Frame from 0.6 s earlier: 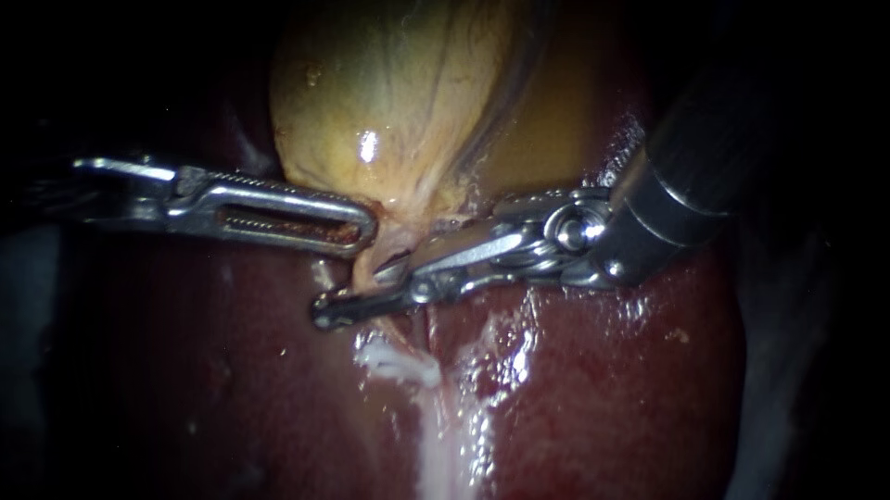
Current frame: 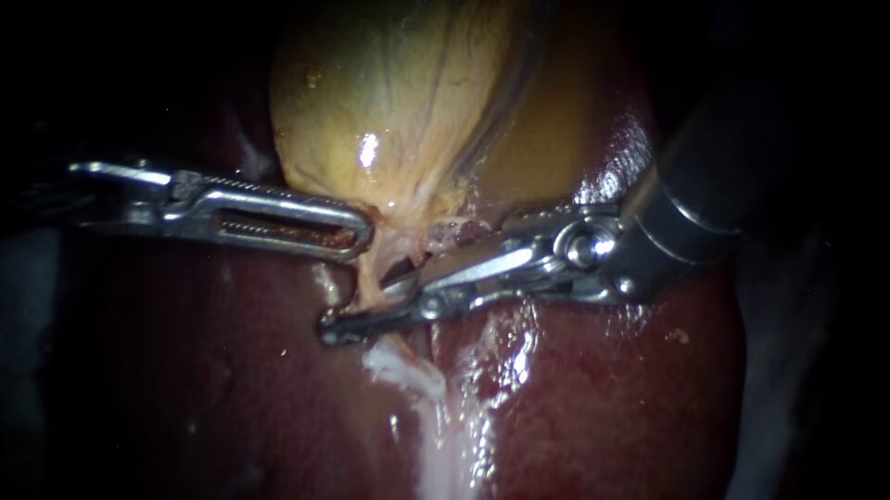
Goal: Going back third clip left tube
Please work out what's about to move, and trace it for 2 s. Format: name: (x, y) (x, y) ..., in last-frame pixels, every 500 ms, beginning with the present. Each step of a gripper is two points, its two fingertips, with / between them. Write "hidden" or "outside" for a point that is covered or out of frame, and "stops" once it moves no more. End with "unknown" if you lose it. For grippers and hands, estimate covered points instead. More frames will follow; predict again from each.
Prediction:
right gripper: (324, 333)/(324, 317) (339, 339)/(357, 282) (408, 339)/(419, 271) (476, 339)/(480, 259) (531, 339)/(528, 250)

